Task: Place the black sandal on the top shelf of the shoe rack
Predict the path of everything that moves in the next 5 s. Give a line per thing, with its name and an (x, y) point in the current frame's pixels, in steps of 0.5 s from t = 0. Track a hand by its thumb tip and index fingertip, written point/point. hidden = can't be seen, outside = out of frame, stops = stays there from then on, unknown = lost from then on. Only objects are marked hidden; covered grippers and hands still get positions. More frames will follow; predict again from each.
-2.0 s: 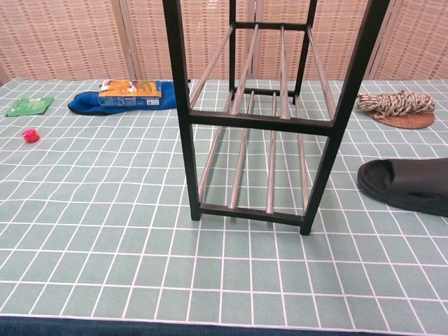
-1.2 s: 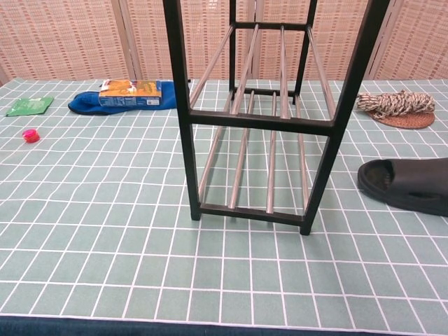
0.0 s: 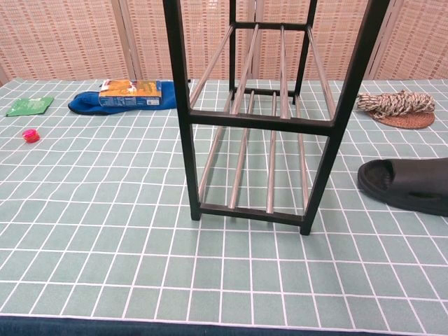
black sandal: (438, 188) (438, 188) (438, 188) (437, 188) (438, 173) (446, 136) (433, 73) (386, 35) (328, 28) (279, 26) (265, 31)
five-fingered robot hand: outside outside outside outside outside outside outside (440, 65)/(419, 20) (370, 50)/(352, 13) (315, 49)/(306, 15) (301, 50)/(293, 17)

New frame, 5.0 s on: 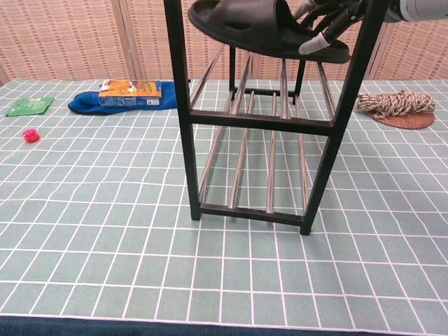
black sandal: (265, 31) (256, 35) (263, 34) (263, 37) (263, 36) (263, 36) (263, 36) (259, 36) (244, 36) stops
black metal shoe rack: (266, 105) (256, 103) stops
five-fingered robot hand: (301, 50)/(293, 17) (288, 54)/(281, 10) (302, 44)/(298, 1) (317, 44)/(312, 1) (359, 31)/(361, 0) outside (406, 78)/(382, 46) (367, 88)/(349, 52) (351, 85)/(329, 54) outside outside

